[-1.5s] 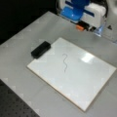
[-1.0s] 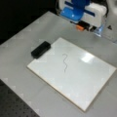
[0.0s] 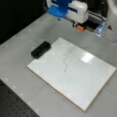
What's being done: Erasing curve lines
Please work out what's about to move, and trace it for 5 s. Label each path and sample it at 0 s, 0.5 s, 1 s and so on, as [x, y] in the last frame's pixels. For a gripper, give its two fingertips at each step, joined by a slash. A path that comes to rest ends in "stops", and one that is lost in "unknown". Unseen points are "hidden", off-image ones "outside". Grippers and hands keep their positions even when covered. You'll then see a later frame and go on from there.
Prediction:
gripper: [61, 20]/[74, 26] [51, 21]/[63, 28] [40, 20]/[51, 27] [33, 22]/[44, 29] [31, 26]/[42, 32] [31, 30]/[42, 37] [31, 35]/[42, 40] [31, 38]/[42, 43] [32, 41]/[42, 46] [34, 44]/[44, 49] [35, 45]/[45, 51]

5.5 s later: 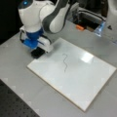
black whiteboard eraser: [41, 50] [41, 50] [41, 50] [40, 50] [41, 47] [44, 43] [47, 39] [49, 37] [52, 36] [56, 39] [59, 41]
gripper: [36, 47]/[46, 52] [36, 47]/[46, 53] [38, 49]/[44, 52] [39, 49]/[44, 52] [40, 47]/[45, 50] [42, 42]/[47, 46] [45, 36]/[49, 41] [48, 34]/[51, 38] [50, 34]/[53, 38] [55, 36]/[56, 42] [58, 39]/[59, 45]

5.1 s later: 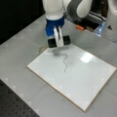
black whiteboard eraser: [59, 42] [62, 42] [64, 44] [65, 45] [65, 46] [64, 47] [64, 48] [64, 50] [64, 52] [64, 55] [65, 57]
gripper: [58, 40]/[60, 45] [62, 40]/[63, 45] [63, 42]/[64, 46] [64, 44]/[65, 49] [64, 45]/[65, 49] [64, 45]/[65, 49] [64, 46]/[65, 51] [64, 48]/[64, 53] [63, 50]/[64, 54] [64, 53]/[65, 57] [65, 55]/[66, 59]

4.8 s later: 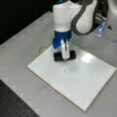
black whiteboard eraser: [65, 56] [65, 58] [64, 61] [64, 64] [65, 68] [65, 72] [66, 75] [65, 75] [65, 74] [60, 64] [55, 53]
gripper: [64, 54]/[65, 59] [64, 56]/[66, 61] [63, 60]/[65, 64] [63, 62]/[65, 67] [64, 66]/[65, 71] [64, 68]/[66, 73] [65, 73]/[66, 78] [65, 74]/[66, 80] [64, 71]/[65, 78] [60, 62]/[61, 68] [54, 51]/[56, 57]

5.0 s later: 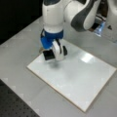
black whiteboard eraser: [55, 53] [47, 46] [44, 42] [40, 41] [37, 44] [37, 46] [38, 47] [39, 48] [39, 49] stops
gripper: [54, 51]/[56, 57] [45, 42]/[50, 47] [42, 39]/[47, 44] [37, 39]/[44, 43] [34, 43]/[41, 47] [35, 44]/[41, 47] [35, 45]/[42, 48] [37, 47]/[42, 50] [37, 47]/[43, 50] [35, 46]/[44, 51] [33, 40]/[42, 45]

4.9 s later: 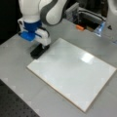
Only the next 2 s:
gripper: [33, 42]/[43, 47] [35, 34]/[44, 39] [40, 33]/[50, 39] [44, 35]/[53, 41] [48, 36]/[58, 42]

